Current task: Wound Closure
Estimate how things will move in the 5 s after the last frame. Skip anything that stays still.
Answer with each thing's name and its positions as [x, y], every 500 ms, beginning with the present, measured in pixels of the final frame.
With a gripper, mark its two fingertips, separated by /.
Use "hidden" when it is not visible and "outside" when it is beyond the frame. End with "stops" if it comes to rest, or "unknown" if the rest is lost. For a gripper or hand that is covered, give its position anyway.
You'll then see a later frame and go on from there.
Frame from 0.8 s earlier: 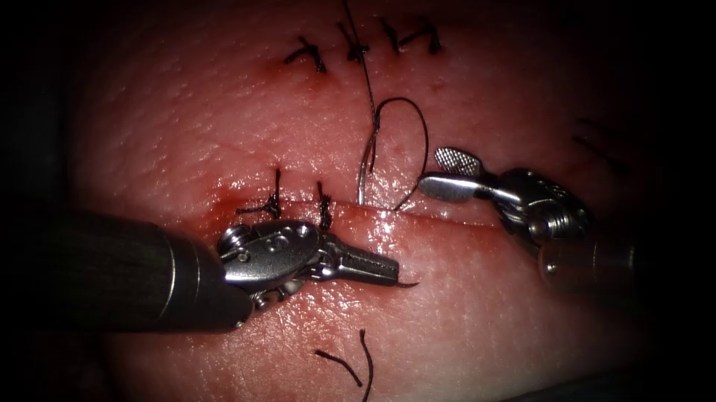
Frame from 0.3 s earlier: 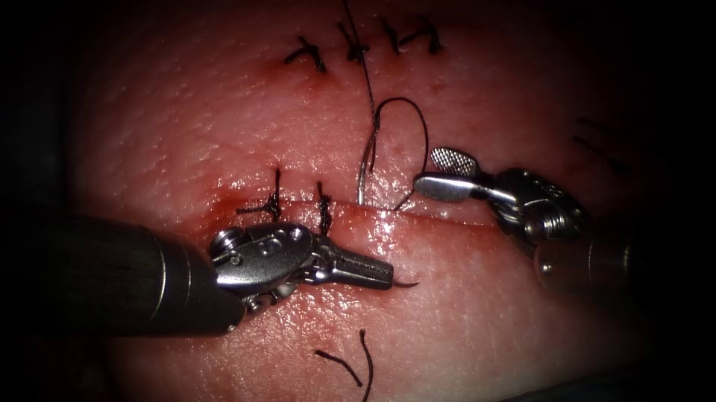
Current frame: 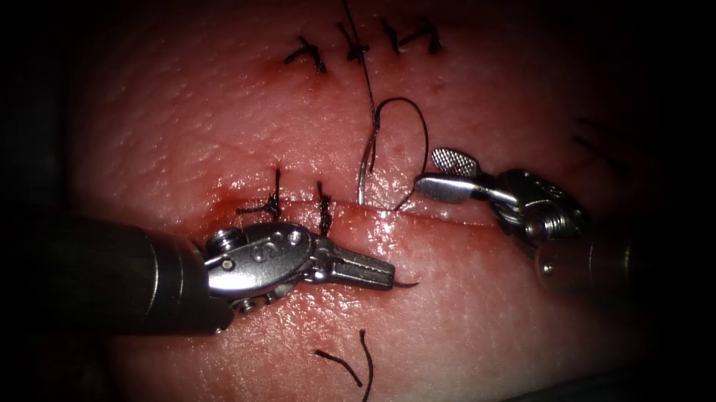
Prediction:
curved suture needle: [374, 237] [374, 237] [374, 237] [374, 237] [367, 232] [360, 227] [367, 238] [370, 236] [367, 230] [358, 243] [347, 268]
black suture thread: [388, 123] [388, 123] [388, 123] [388, 123] [380, 123] [370, 124] [378, 136] [379, 137] [365, 146] [358, 156] [357, 164]
left gripper: [394, 269]/[392, 286] [388, 242]/[374, 332] [395, 238]/[389, 329] [404, 246]/[402, 324] [403, 252]/[403, 306] [400, 258]/[402, 283] [399, 260]/[399, 275] [398, 249]/[396, 263] [391, 227]/[390, 238] [379, 224]/[376, 232] [362, 234]/[356, 240]
right gripper: [432, 155]/[416, 183] [434, 155]/[418, 184] [436, 156]/[419, 185] [436, 158]/[420, 187] [436, 164]/[420, 195] [436, 172]/[420, 204] [435, 183]/[420, 224] [423, 218]/[413, 268] [402, 239]/[392, 291] [394, 247]/[384, 299] [397, 249]/[387, 299]

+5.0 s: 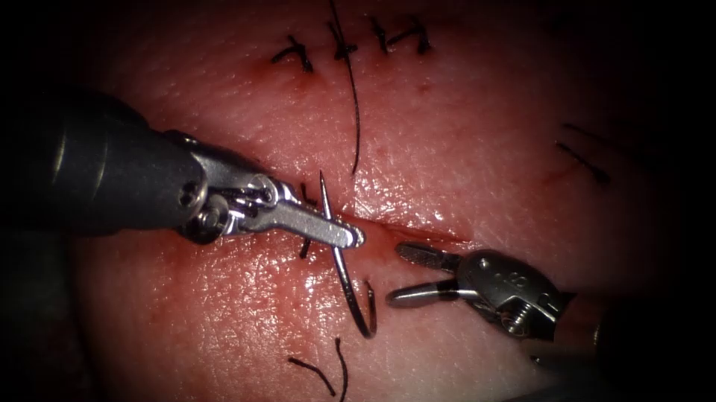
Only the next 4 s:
curved suture needle: [347, 268] [341, 262] [287, 169] [227, 55] [221, 39] [239, 71] [228, 120] [218, 161] [217, 171]
black suture thread: [357, 164] [358, 156] [339, 144] [327, 126] [332, 121] [341, 125] [345, 125] stops
left gripper: [362, 234]/[356, 240] [356, 269]/[347, 290] [309, 200]/[305, 232] [244, 86]/[243, 121] [219, 77]/[218, 110] [217, 128]/[215, 157] [208, 184]/[206, 211] [200, 231]/[199, 256] [201, 240]/[200, 265]
right gripper: [397, 249]/[387, 299] [397, 249]/[388, 299] [396, 247]/[386, 297] [394, 244]/[384, 295] [395, 246]/[384, 298] [396, 250]/[386, 303] [384, 249]/[375, 303] [372, 252]/[365, 299] [362, 269]/[360, 279]

